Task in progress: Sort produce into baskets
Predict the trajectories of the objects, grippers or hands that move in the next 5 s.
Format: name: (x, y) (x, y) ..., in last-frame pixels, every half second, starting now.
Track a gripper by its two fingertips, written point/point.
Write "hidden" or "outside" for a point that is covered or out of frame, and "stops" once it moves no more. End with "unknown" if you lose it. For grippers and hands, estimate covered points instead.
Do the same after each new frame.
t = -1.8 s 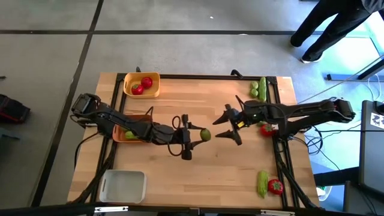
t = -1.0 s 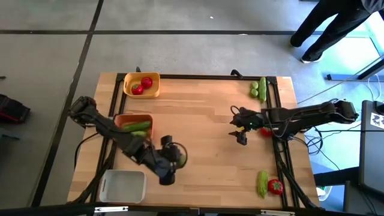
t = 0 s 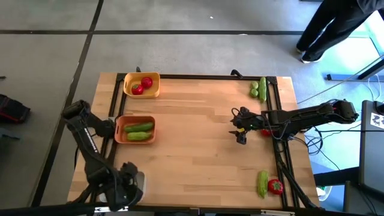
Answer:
robot's left gripper: (127, 186)/(133, 192) (120, 182)/(126, 188) (121, 182)/(126, 189) (116, 179)/(123, 186) (115, 176)/(124, 185) (141, 162)/(149, 169) (159, 150)/(165, 160) (162, 141)/(168, 152) stops
robot's right gripper: (229, 131)/(231, 122) (229, 131)/(230, 122) (228, 131)/(230, 122) (228, 131)/(230, 122) (228, 131)/(230, 122) (229, 132)/(230, 122) (240, 125)/(244, 116) (252, 120)/(258, 112) (257, 121)/(264, 114) (258, 124)/(263, 116) (258, 126)/(263, 118)

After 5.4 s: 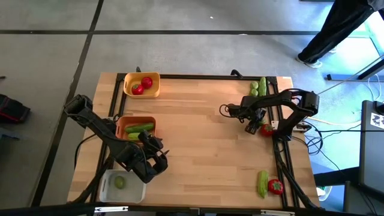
green lime: (260, 123) (255, 121) (240, 125) (226, 129) (211, 133) (205, 136) (204, 137) (205, 137) (200, 145) (182, 163) (153, 178)
robot's left gripper: (163, 140)/(169, 150) (164, 140)/(170, 150) (171, 136)/(177, 146) (184, 131)/(189, 143) (197, 133)/(200, 145) (202, 131)/(205, 143) (203, 132)/(206, 142) (204, 133)/(206, 141) (201, 140)/(203, 148) (183, 158)/(184, 167) (146, 182)/(149, 189)
robot's right gripper: (259, 125)/(262, 119) (253, 123)/(256, 118) (234, 121)/(236, 117) (222, 125)/(223, 121) (211, 136)/(211, 130) (206, 139)/(205, 133) (205, 139)/(203, 133) (205, 140)/(203, 132) (223, 136)/(222, 124) (229, 131)/(231, 120) (229, 133)/(230, 122)

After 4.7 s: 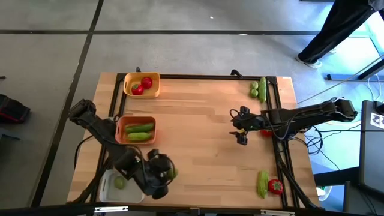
green lime: (172, 173) (140, 182) hidden hidden hidden hidden hidden (131, 182) stops
robot's left gripper: (170, 170)/(172, 178) (133, 183)/(136, 190) (125, 183)/(129, 190) (126, 178)/(130, 184) (123, 180)/(128, 190) (139, 172)/(144, 183) (160, 151)/(164, 162) (178, 146)/(180, 157) (184, 139)/(187, 149) (185, 136)/(188, 146) (185, 136)/(188, 146)
robot's right gripper: (230, 132)/(231, 122) (229, 133)/(230, 122) (229, 132)/(231, 121) (229, 132)/(230, 121) (229, 132)/(230, 121) (228, 131)/(230, 121) (230, 124)/(234, 114) (239, 105)/(246, 97) (248, 98)/(256, 92) stops

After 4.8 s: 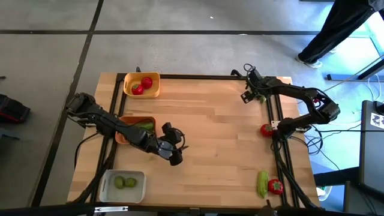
green lime: hidden hidden (254, 93) (226, 101) (219, 108) (211, 116) (207, 120) (204, 123) (202, 124) (202, 125) (195, 132)
robot's left gripper: (185, 136)/(188, 146) (185, 136)/(188, 146) (185, 136)/(188, 146) (188, 135)/(192, 145) (189, 130)/(194, 139) (195, 125)/(201, 132) (198, 120)/(205, 125) (199, 117)/(205, 123) (201, 120)/(206, 125) (202, 121)/(205, 125) (196, 127)/(199, 132)
robot's right gripper: (249, 95)/(258, 91) (247, 96)/(256, 92) (249, 98)/(253, 96) (233, 100)/(236, 98) (218, 112)/(219, 108) (210, 119)/(211, 114) (206, 121)/(208, 116) (202, 127)/(203, 122) (202, 126)/(203, 121) (201, 129)/(203, 120) (221, 132)/(223, 121)

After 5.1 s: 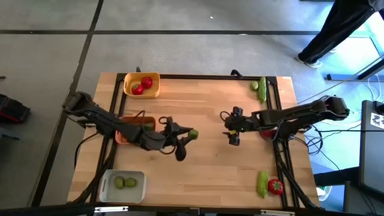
green lime: (193, 134) (180, 157) (156, 184) hidden hidden hidden hidden (126, 191) stops
robot's left gripper: (194, 130)/(196, 136) (182, 153)/(183, 159) (157, 181)/(159, 185) (129, 180)/(133, 183) (126, 175)/(132, 179) (122, 171)/(130, 177) (142, 158)/(150, 164) (161, 149)/(167, 158) (170, 147)/(175, 155) (176, 143)/(181, 152) (177, 143)/(181, 152)
robot's right gripper: (223, 132)/(225, 121) (228, 133)/(231, 123) (227, 133)/(230, 123) (226, 132)/(229, 122) (226, 132)/(229, 122) (226, 132)/(229, 122) (225, 128)/(229, 119) (231, 106)/(238, 99) (242, 89)/(251, 84) (247, 82)/(256, 78) (248, 87)/(256, 82)

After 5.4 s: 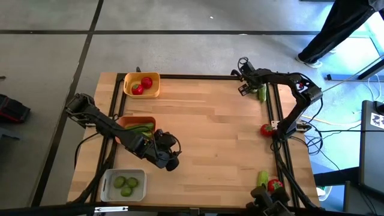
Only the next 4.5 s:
green lime: (254, 88) (252, 89) hidden hidden (198, 119) (197, 122) (195, 128) (193, 133) (193, 136) (194, 143)
robot's left gripper: (177, 143)/(181, 152) (177, 142)/(182, 151) (177, 140)/(182, 149) (184, 137)/(189, 147) (181, 144)/(185, 153) (188, 141)/(191, 149) (194, 137)/(196, 147) (195, 134)/(197, 144) (196, 136)/(196, 141) (198, 141)/(199, 147)
robot's right gripper: (249, 88)/(256, 84) (245, 89)/(247, 87) (228, 91)/(230, 89) (206, 102)/(207, 99) (194, 115)/(195, 111) (192, 126)/(191, 122) (191, 139)/(190, 134) (190, 138)/(189, 133) (192, 140)/(190, 133) (219, 135)/(218, 127)

